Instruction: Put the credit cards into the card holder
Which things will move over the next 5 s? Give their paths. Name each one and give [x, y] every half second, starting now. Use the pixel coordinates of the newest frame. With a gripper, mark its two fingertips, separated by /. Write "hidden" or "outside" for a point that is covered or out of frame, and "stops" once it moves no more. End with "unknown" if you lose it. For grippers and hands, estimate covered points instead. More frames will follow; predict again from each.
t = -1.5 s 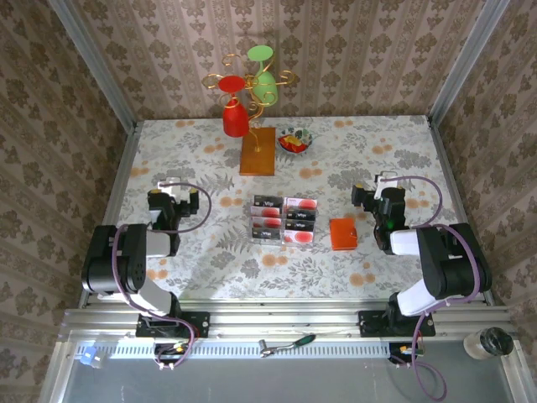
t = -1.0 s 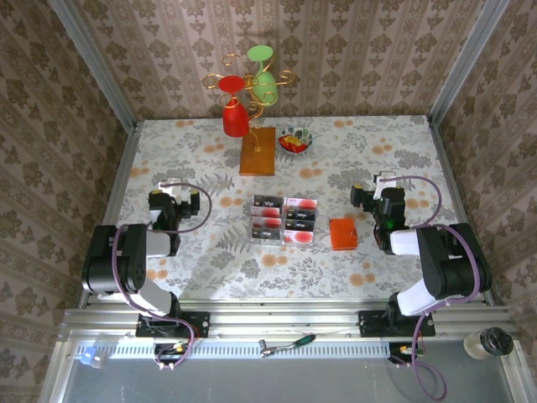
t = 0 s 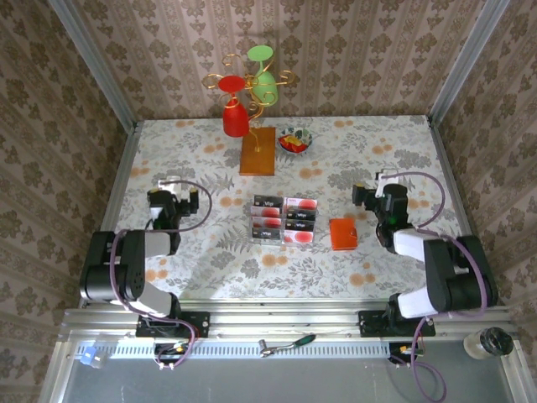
clear acrylic card stand with cards: [284, 221] [284, 221] [284, 221] [284, 220] [284, 220] [284, 219] [287, 208] [290, 193] stops
robot's left gripper: [161, 190]/[190, 190] [145, 172]/[177, 164] [192, 222]/[221, 215] [206, 238]/[236, 237] [215, 240]/[245, 241] [216, 241]/[245, 243] [220, 227]/[249, 230] [227, 212]/[255, 215] [223, 207]/[252, 209] [217, 206]/[247, 205] [232, 215]/[262, 217]
robot's right gripper: [361, 184]/[390, 185] [378, 155]/[405, 169] [321, 220]/[344, 222] [290, 256]/[312, 254] [283, 251]/[304, 249] [281, 249]/[303, 248] [286, 233]/[308, 235] [286, 211]/[307, 214] [291, 218]/[314, 220] [346, 232]/[361, 239] [352, 241]/[361, 249]

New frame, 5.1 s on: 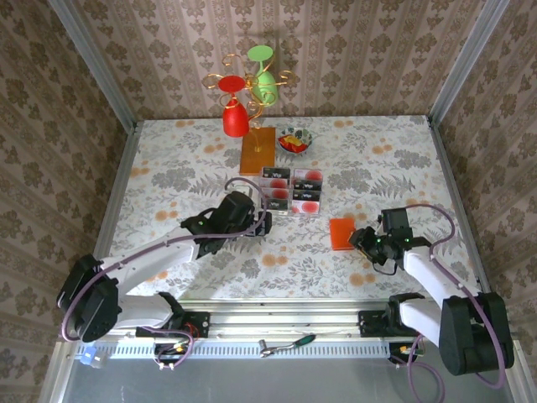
orange card holder wallet: [343, 233] [342, 233] [341, 233] [341, 232] [334, 231] [309, 228] [274, 212] [267, 204] [265, 201] [263, 205] [265, 210]
robot's left gripper: [235, 215]/[265, 217] [240, 215]/[270, 218] [242, 218]/[272, 221] [244, 216]/[274, 220] [243, 214]/[272, 215] [247, 210]/[270, 204] [256, 202]/[272, 190] [258, 195]/[265, 187] [257, 191]/[259, 188] [258, 195]/[258, 194] [261, 198]/[262, 198]
robot's right gripper: [351, 240]/[359, 248] [350, 238]/[356, 244] [350, 237]/[356, 243] [351, 242]/[354, 245] [348, 236]/[349, 237] [315, 227]/[315, 228] [278, 206]/[279, 206] [279, 208]/[279, 208] [279, 208]/[279, 208] [290, 201]/[302, 205] [270, 208]/[287, 208]

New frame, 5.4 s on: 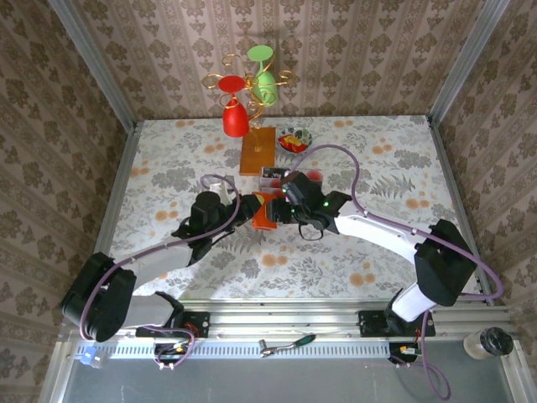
orange card holder wallet: [265, 211] [269, 208] [271, 207] [272, 209] [269, 213] [274, 208] [271, 198] [272, 192] [274, 194] [278, 190] [281, 184]
robot's left gripper: [261, 199]/[262, 198] [264, 195]/[265, 194] [267, 196]/[268, 196] [269, 197]/[270, 196] [269, 200]/[270, 200] [271, 196]/[272, 196] [267, 188]/[268, 187] [266, 179]/[267, 179] [270, 183]/[270, 182] [272, 179]/[272, 178] [275, 171]/[275, 170]
robot's right gripper: [272, 210]/[286, 210] [319, 219]/[333, 222] [279, 203]/[291, 203] [278, 209]/[284, 209] [281, 214]/[281, 214] [307, 228]/[308, 228] [301, 210]/[317, 214] [278, 191]/[293, 198] [287, 195]/[292, 198] [294, 194]/[298, 197] [294, 187]/[298, 193]

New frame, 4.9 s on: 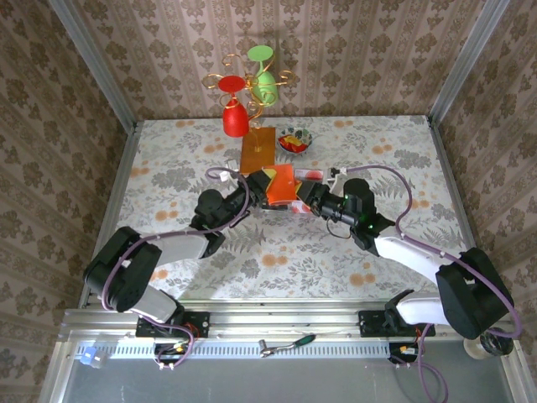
orange card holder wallet: [281, 185] [280, 177] [283, 172] [285, 168] [286, 171] [288, 192] [294, 210] [293, 213] [289, 223] [286, 233] [288, 242]
robot's left gripper: [275, 173]/[275, 172] [274, 166]/[274, 165] [275, 163]/[275, 162] [279, 157]/[279, 156] [279, 157]/[278, 155] [269, 187]/[270, 178] [268, 188]/[277, 180] [273, 200]/[292, 200] [256, 215]/[276, 216] [259, 225]/[278, 228] [263, 231]/[277, 233]
robot's right gripper: [294, 189]/[298, 194] [289, 179]/[291, 186] [289, 179]/[290, 186] [292, 173]/[291, 178] [295, 175]/[294, 175] [300, 197]/[300, 198] [303, 210]/[303, 211] [303, 211]/[303, 211] [303, 219]/[304, 220] [297, 231]/[298, 231] [298, 240]/[298, 240]

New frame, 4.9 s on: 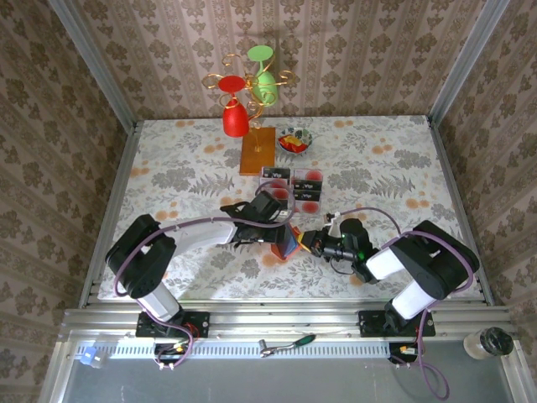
robot's right gripper: [297, 238]/[298, 239] [306, 243]/[306, 244] [313, 243]/[314, 244] [311, 247]/[311, 248] [301, 243]/[301, 244] [297, 243]/[298, 244] [294, 244]/[295, 244] [294, 239]/[299, 242] [307, 226]/[313, 231] [309, 233]/[315, 237] [313, 228]/[314, 229]

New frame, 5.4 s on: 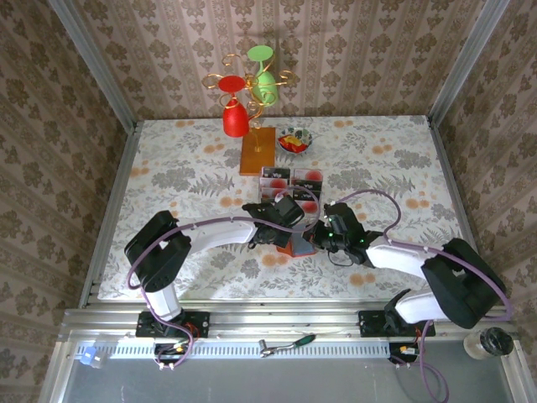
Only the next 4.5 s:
orange card holder wallet: [296, 240] [291, 241] [287, 240] [285, 241] stops
robot's left gripper: [272, 230]/[283, 235] [264, 235]/[275, 239] [264, 233]/[275, 237] [261, 232]/[272, 236] [255, 230]/[266, 234] [253, 228]/[264, 232] [249, 235]/[260, 239] [251, 231]/[263, 234] [253, 238]/[264, 240] [253, 238]/[264, 241]
robot's right gripper: [303, 233]/[304, 233] [304, 239]/[304, 239] [289, 233]/[289, 233] [289, 242]/[290, 242] [284, 245]/[284, 245] [282, 244]/[283, 244] [277, 240]/[277, 241] [277, 243]/[278, 243] [277, 242]/[278, 242] [288, 234]/[289, 234]

